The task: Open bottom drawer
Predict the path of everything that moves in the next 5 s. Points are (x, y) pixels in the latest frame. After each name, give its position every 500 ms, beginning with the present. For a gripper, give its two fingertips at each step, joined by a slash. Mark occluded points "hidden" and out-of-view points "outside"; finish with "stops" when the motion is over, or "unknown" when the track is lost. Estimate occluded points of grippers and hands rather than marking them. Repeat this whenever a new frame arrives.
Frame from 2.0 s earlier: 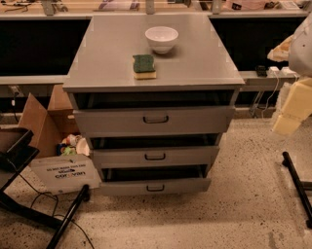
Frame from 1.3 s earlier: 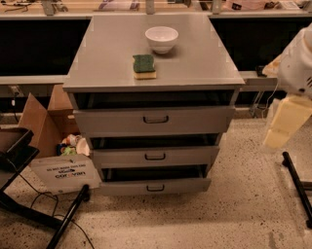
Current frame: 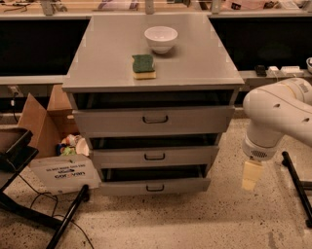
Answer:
robot gripper with yellow fingers: (247, 190)/(247, 145) (241, 191)/(241, 149) (220, 196)/(222, 160) (210, 198)/(212, 166) (207, 199)/(209, 168) (204, 204)/(204, 172) (200, 208)/(199, 176) (197, 205)/(197, 176) (195, 205)/(195, 176) (193, 208)/(194, 179) (194, 210)/(195, 184)

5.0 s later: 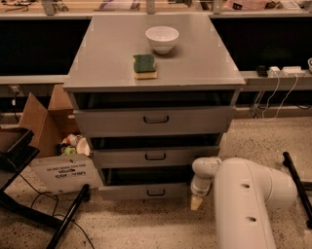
gray bottom drawer: (155, 182) (156, 188) (156, 192) (156, 194) (156, 195) (156, 195) (156, 195) (156, 195) (156, 195) (157, 199) (157, 205)
robot gripper with yellow fingers: (194, 210)/(195, 184) (196, 206)/(197, 195) (198, 209)/(199, 202) (200, 211)/(201, 204) (201, 212)/(202, 206) (202, 214)/(202, 205) (203, 217)/(203, 203) (203, 226)/(203, 201) (204, 232)/(205, 205) (205, 227)/(206, 214) (209, 232)/(209, 226)

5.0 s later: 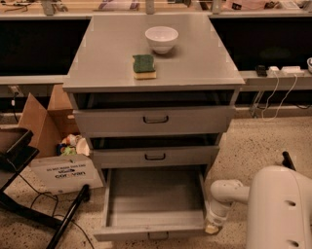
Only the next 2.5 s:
gray bottom drawer: (157, 205) (157, 208) (158, 211) stops
robot gripper with yellow fingers: (209, 232)/(209, 226) (210, 236)/(210, 231) (211, 241)/(211, 235) (212, 244)/(212, 238) outside outside

